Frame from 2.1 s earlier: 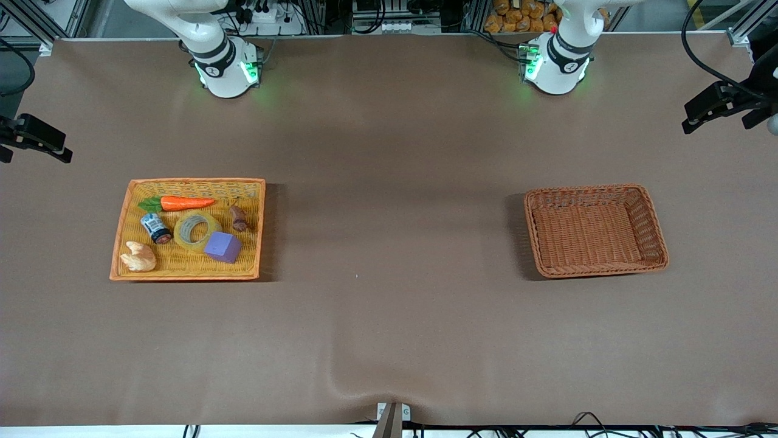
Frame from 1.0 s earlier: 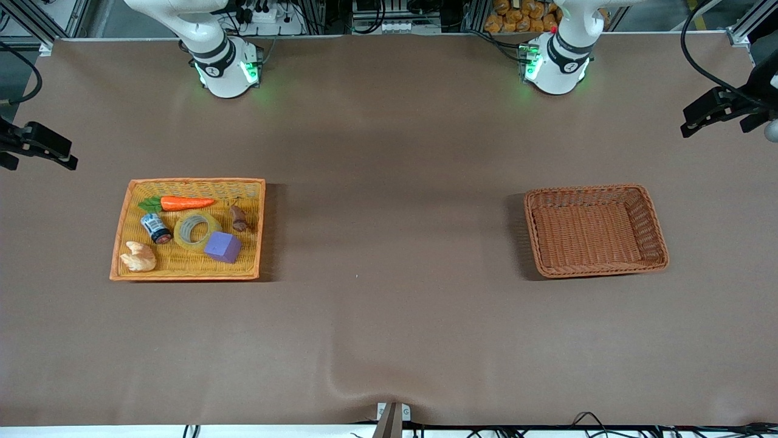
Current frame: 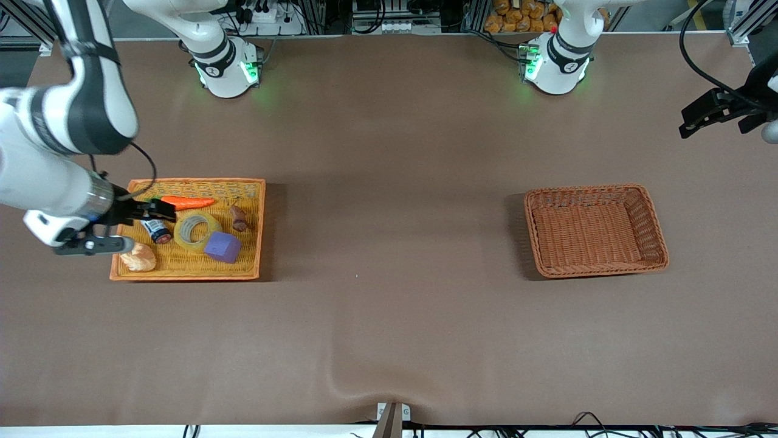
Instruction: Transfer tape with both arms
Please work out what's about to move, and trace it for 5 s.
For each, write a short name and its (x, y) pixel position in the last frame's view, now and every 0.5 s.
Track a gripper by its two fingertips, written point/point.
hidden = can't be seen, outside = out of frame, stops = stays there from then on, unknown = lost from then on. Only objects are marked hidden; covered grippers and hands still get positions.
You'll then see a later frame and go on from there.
yellow tape roll: (197, 231) (197, 231) (197, 231) (197, 231) (197, 231) (198, 230) (196, 229) (204, 226) (322, 206) (385, 215) (397, 214)
robot's left gripper: (684, 134)/(738, 129) (681, 137)/(735, 132) (678, 140)/(732, 135) (677, 142)/(730, 137) (678, 142)/(731, 137) (678, 142)/(731, 137) (678, 142)/(731, 137) (678, 142)/(731, 137) (678, 142)/(731, 137) (676, 143)/(728, 138) (659, 156)/(710, 152)
robot's right gripper: (131, 221)/(171, 218) (186, 219)/(220, 214) (178, 228)/(208, 222) (192, 226)/(221, 220) (197, 226)/(225, 220) (208, 225)/(219, 223) (206, 219)/(213, 217) (210, 217)/(219, 214) (335, 198)/(345, 197) (406, 212)/(414, 212) (408, 208)/(418, 207)

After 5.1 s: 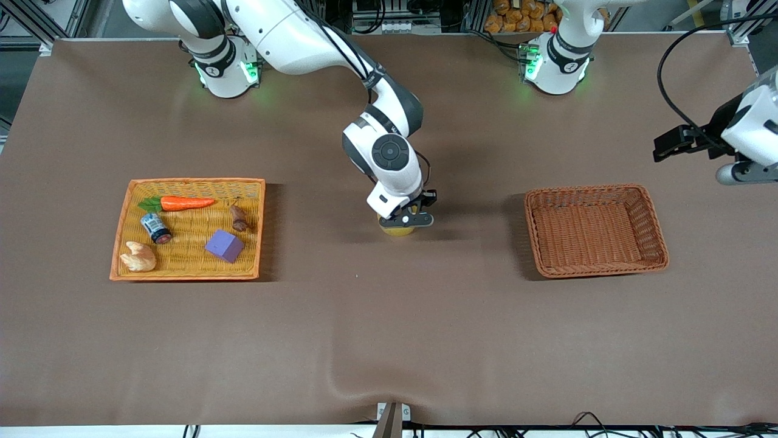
yellow tape roll: (397, 214) (397, 214) (397, 214) (397, 214) (397, 214) (397, 214) (397, 214) (399, 214) (413, 212) (479, 202) (568, 206)
robot's left gripper: (657, 158)/(707, 154) (624, 168)/(674, 169) (529, 191)/(574, 197) (434, 200)/(473, 201) (408, 209)/(443, 209) (395, 214)/(426, 213) (396, 211)/(425, 210) (407, 214)/(415, 214) (425, 212)/(433, 211) (494, 198)/(503, 196) (584, 201)/(591, 198)
robot's right gripper: (407, 208)/(419, 207) (389, 209)/(423, 207) (290, 215)/(329, 213) (141, 188)/(181, 185) (58, 149)/(108, 148) (21, 140)/(73, 139) (33, 143)/(82, 141) (36, 144)/(85, 141) (42, 149)/(90, 146) stops

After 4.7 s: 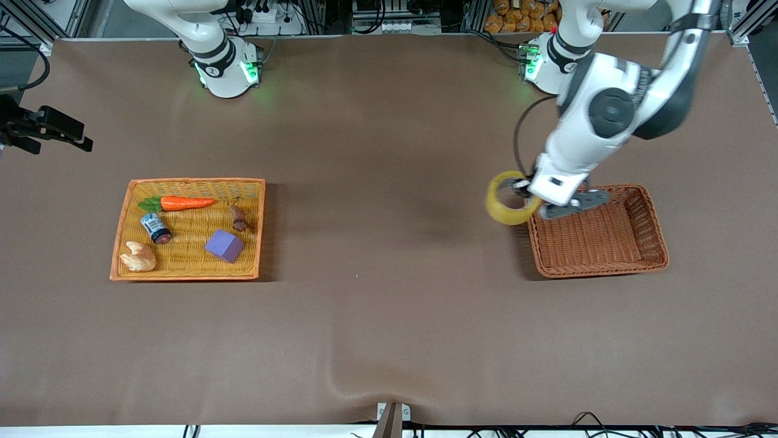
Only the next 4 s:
yellow tape roll: (512, 198) (590, 210) (590, 225) stops
robot's left gripper: (523, 195)/(531, 192) (604, 208)/(611, 206) (607, 228)/(614, 228) (603, 236)/(625, 234) (620, 219)/(658, 218) (680, 188)/(731, 186) (685, 178)/(739, 177) (676, 171)/(731, 170) (673, 169)/(726, 165)

